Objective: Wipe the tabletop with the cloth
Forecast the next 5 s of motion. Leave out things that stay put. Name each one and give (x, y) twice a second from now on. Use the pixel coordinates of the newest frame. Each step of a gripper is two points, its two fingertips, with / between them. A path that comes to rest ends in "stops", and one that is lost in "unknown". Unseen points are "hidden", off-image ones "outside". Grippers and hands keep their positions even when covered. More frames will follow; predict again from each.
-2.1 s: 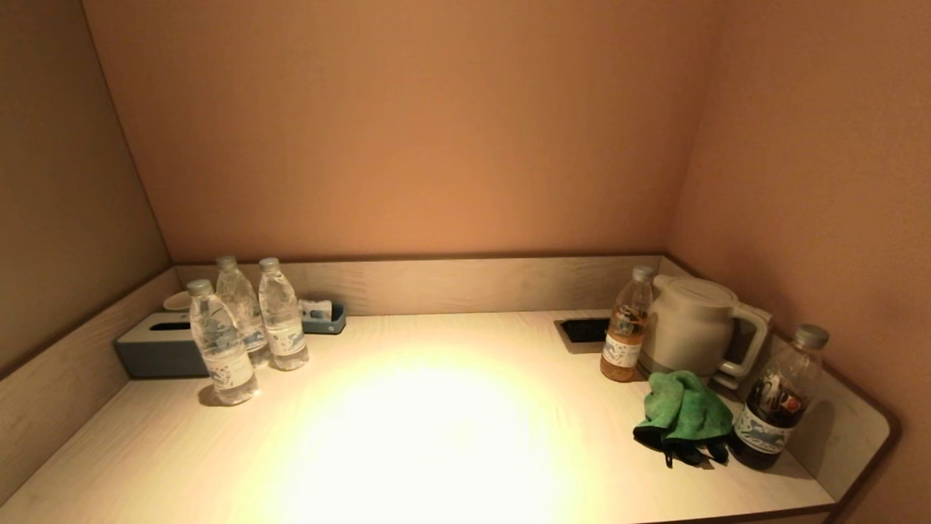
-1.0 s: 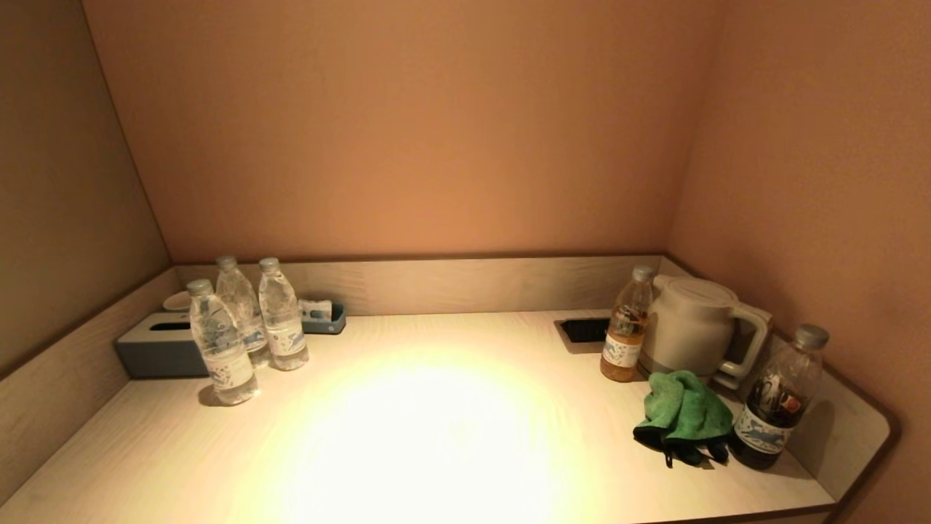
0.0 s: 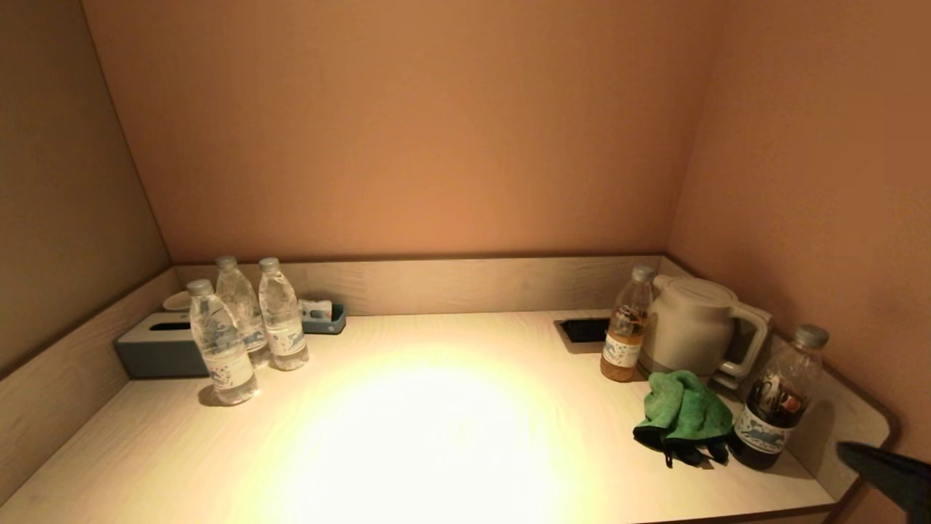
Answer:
green cloth: (685, 418) (685, 418) (685, 418) (685, 418) (685, 418) (685, 418) (685, 418) (685, 418) (682, 421) (629, 408) (562, 395)
robot's right gripper: (835, 438)/(836, 437) (677, 334)/(678, 334) (628, 345)/(629, 345) (633, 355)/(633, 355) (649, 369)/(666, 369) (653, 362)/(704, 364) (656, 369)/(719, 376) (640, 384)/(695, 393) (660, 395)/(661, 395) (647, 376)/(649, 376) (547, 353)/(549, 353)

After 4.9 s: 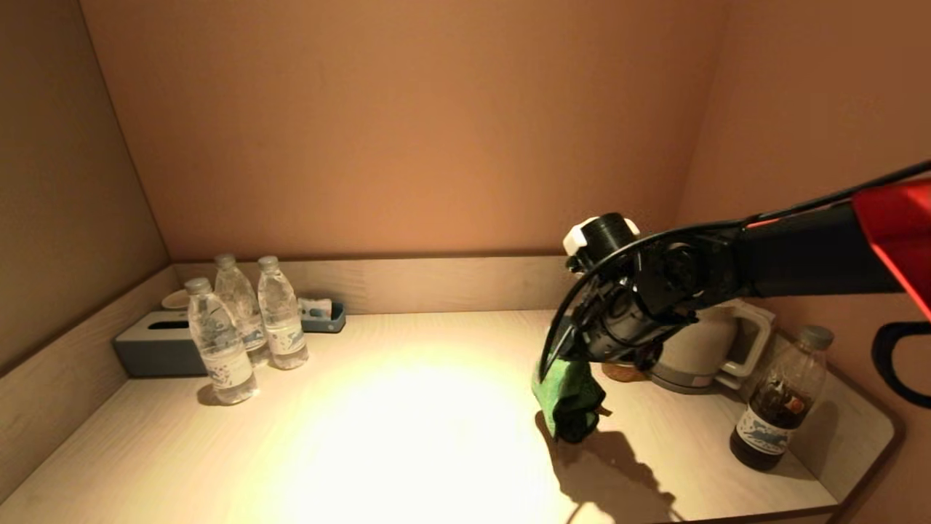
green cloth: (569, 392) (516, 418) (463, 444) (454, 456) (454, 437) (476, 445) (497, 454) (458, 485) (445, 491) (468, 429) (520, 412)
robot's right gripper: (564, 353)/(566, 353) (472, 384)/(474, 384) (451, 401)/(452, 400) (438, 417)/(440, 417) (450, 410)/(451, 410) (515, 393)/(516, 393) (494, 432)/(496, 432) (436, 452)/(437, 451) (422, 459)/(424, 458) (461, 394)/(463, 393) (528, 373)/(529, 373)

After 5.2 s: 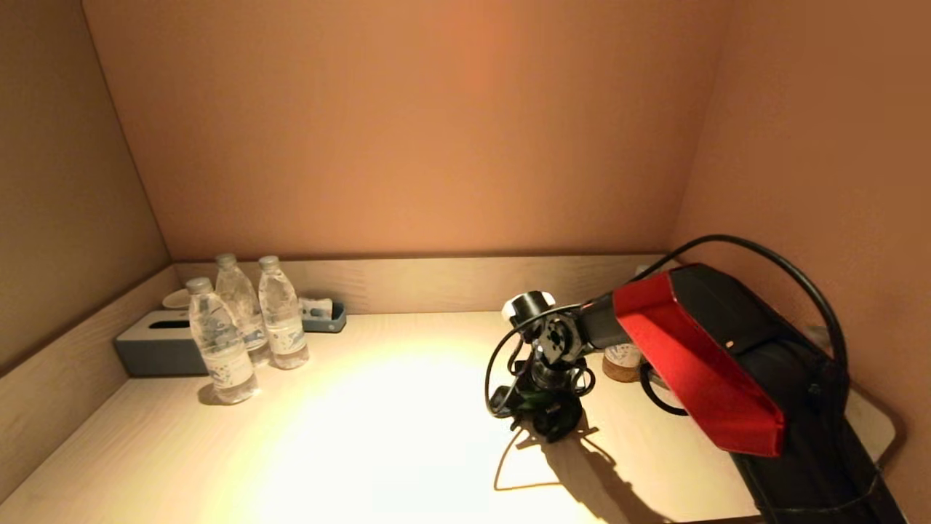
green cloth: (541, 406) (537, 438) (571, 426) (608, 412) (585, 416) (547, 424) (516, 433) (463, 473) (433, 501) (461, 437) (490, 374)
robot's right gripper: (541, 380)/(543, 380) (519, 401)/(521, 401) (548, 384)/(551, 383) (598, 372)/(600, 372) (569, 367)/(571, 367) (532, 389)/(534, 389) (495, 412)/(497, 412) (428, 449)/(430, 449) (405, 451)/(406, 450) (406, 397)/(408, 396) (474, 326)/(476, 325)

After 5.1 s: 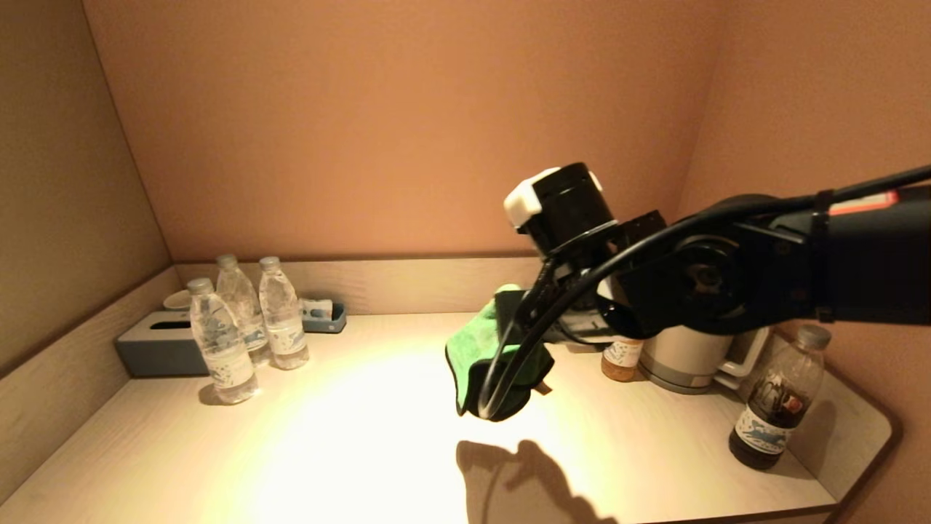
green cloth: (498, 357) (566, 357) (616, 353) (656, 348) (676, 354) (674, 370) (670, 383) (668, 392) stops
robot's right gripper: (513, 317)/(515, 317) (567, 318)/(569, 318) (608, 310)/(610, 310) (652, 301)/(654, 301) (673, 314)/(675, 314) (672, 327)/(674, 327) (671, 340)/(673, 341) (667, 356)/(669, 357) stops

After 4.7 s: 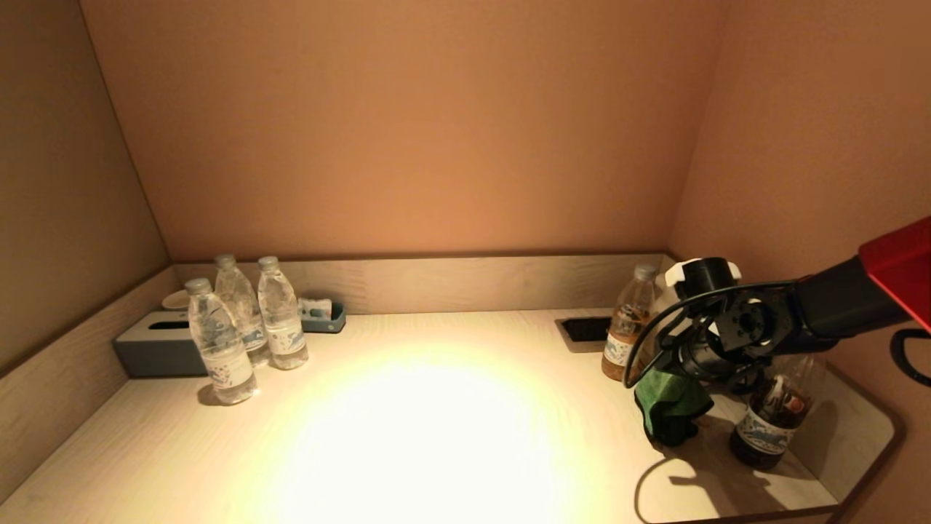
robot's right gripper: (672, 361)/(674, 361) (672, 360)/(674, 360) (653, 357)/(696, 365) (643, 353)/(704, 363) (628, 317)/(711, 321) (675, 324)/(776, 323) (733, 322)/(845, 318) (878, 296)/(915, 294) outside outside outside

